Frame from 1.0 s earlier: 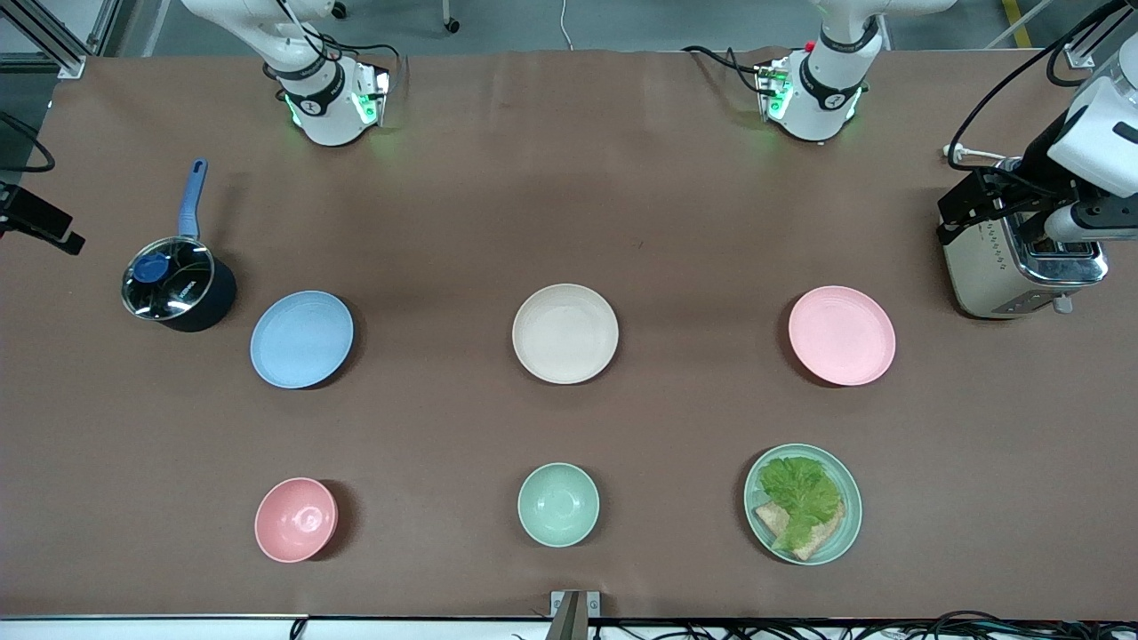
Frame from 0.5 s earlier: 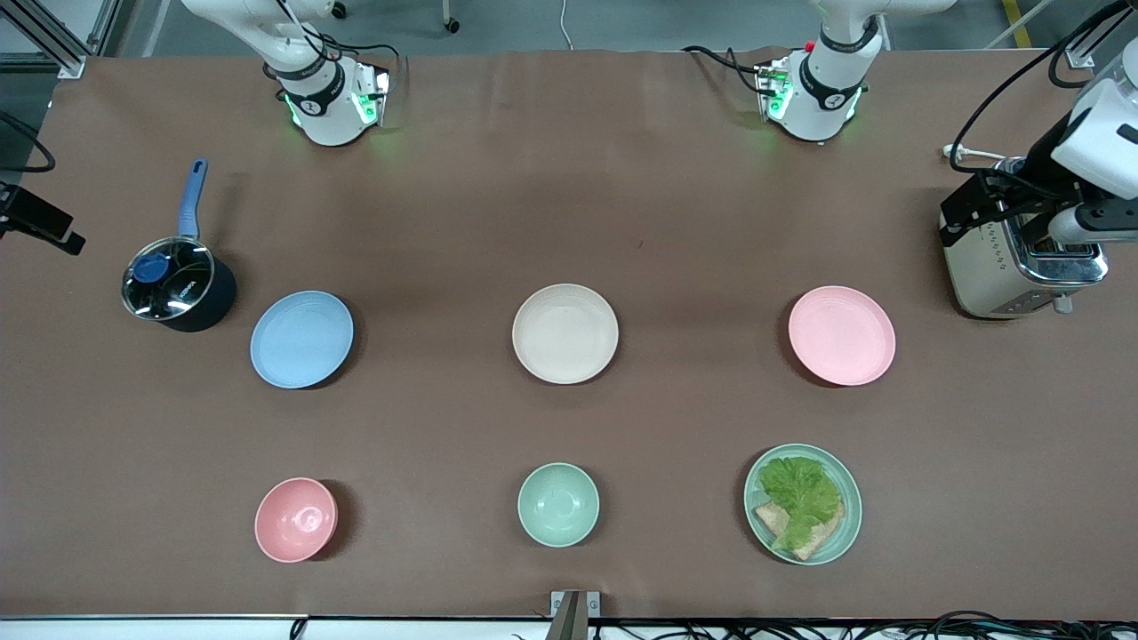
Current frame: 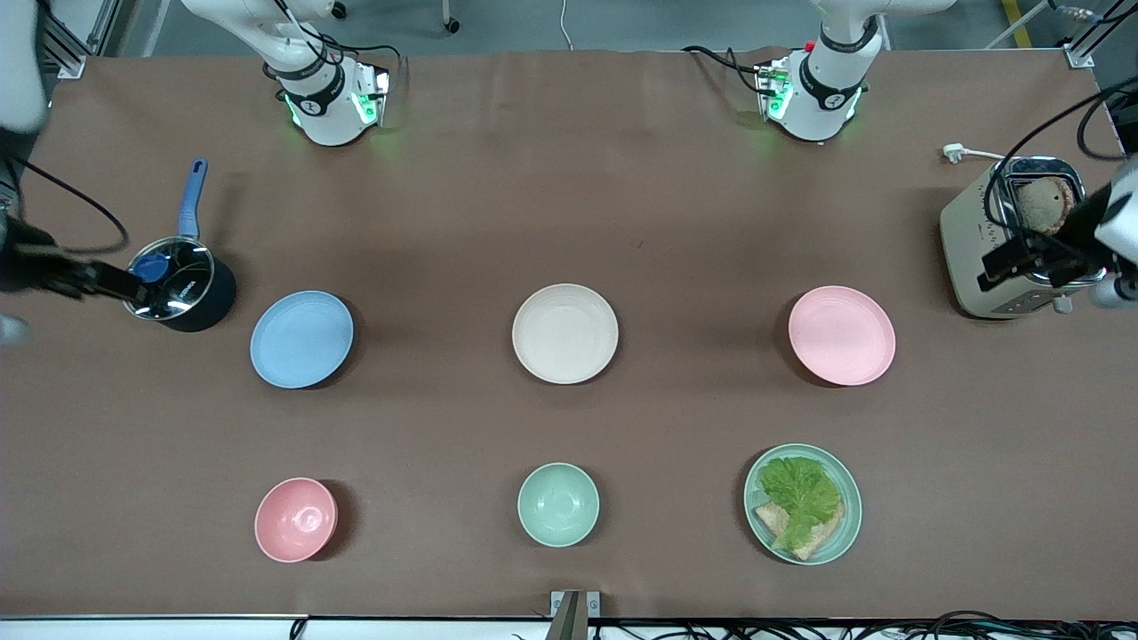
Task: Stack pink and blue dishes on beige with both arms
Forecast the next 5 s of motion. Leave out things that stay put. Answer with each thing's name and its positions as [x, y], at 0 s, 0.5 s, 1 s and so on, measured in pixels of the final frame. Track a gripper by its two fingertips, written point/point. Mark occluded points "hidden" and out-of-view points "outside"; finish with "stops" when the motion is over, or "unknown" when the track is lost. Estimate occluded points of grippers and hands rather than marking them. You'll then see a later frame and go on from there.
blue plate: [302, 340] [302, 340] [302, 340] [302, 340] [302, 343] [294, 352] [285, 357] [355, 358] [397, 359] [431, 357] [442, 354]
pink plate: [841, 334] [841, 334] [841, 334] [841, 334] [841, 336] [837, 336] [812, 331] [715, 325] [635, 332] [594, 342] [569, 329]
robot's left gripper: [983, 286]/[1049, 283] [935, 326]/[987, 328] [890, 347]/[933, 351] [881, 348]/[916, 353] [878, 344]/[899, 347] [886, 347]/[888, 348] [871, 345]/[873, 346] [766, 336]/[768, 337] [685, 335]/[687, 336] [641, 340]/[643, 340] [615, 324]/[617, 324]
robot's right gripper: [85, 294]/[148, 300] [180, 341]/[224, 337] [229, 342]/[262, 335] [254, 343]/[275, 338] [263, 342]/[267, 341] [247, 355]/[249, 355] [227, 346]/[230, 346] [302, 341]/[305, 342] [343, 341]/[346, 342] [379, 341]/[382, 342] [388, 337]/[391, 338]

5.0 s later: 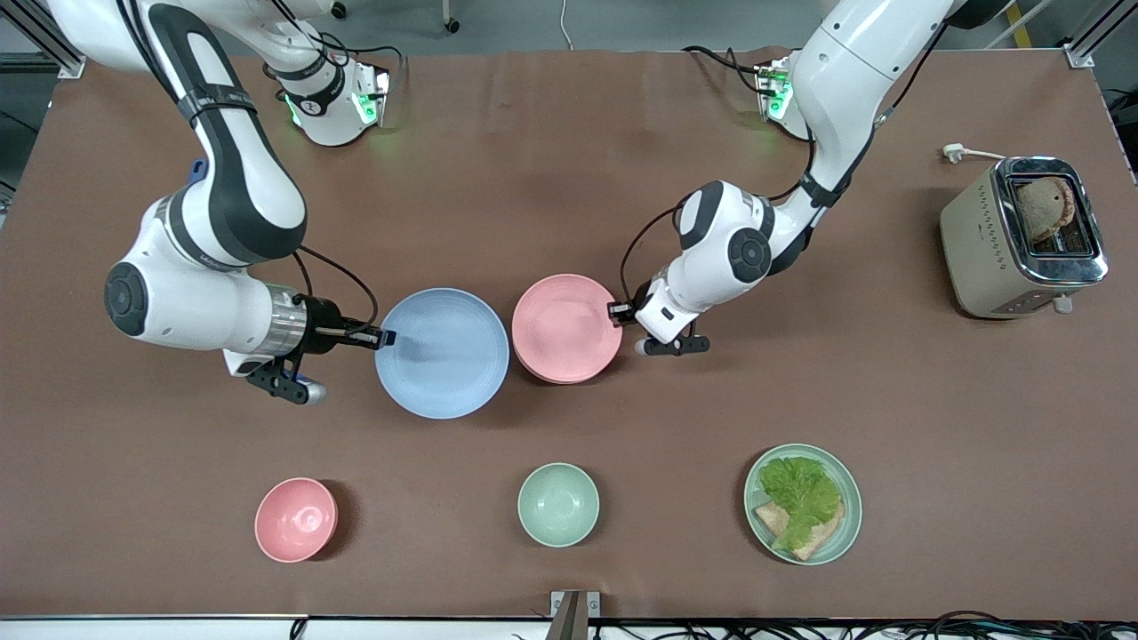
blue plate: [443, 354] [450, 348] [488, 340] [537, 330] [554, 327] [562, 326] stops
robot's left gripper: [614, 323]/[616, 323] [610, 320]/[615, 320] [605, 332]/[639, 331] [718, 324]/[765, 327] [851, 324]/[908, 327] [966, 260]/[1040, 265] [995, 214]/[1078, 220] [988, 235]/[1070, 241] [984, 221]/[1066, 225] stops
robot's right gripper: [389, 337]/[392, 337] [398, 332]/[401, 333] [431, 326]/[434, 327] [493, 314]/[496, 314] [506, 314]/[509, 314] [514, 311]/[517, 312] [505, 309]/[523, 313] [442, 327]/[485, 334] [227, 319]/[281, 336] [64, 223]/[132, 239] [29, 208]/[101, 226]

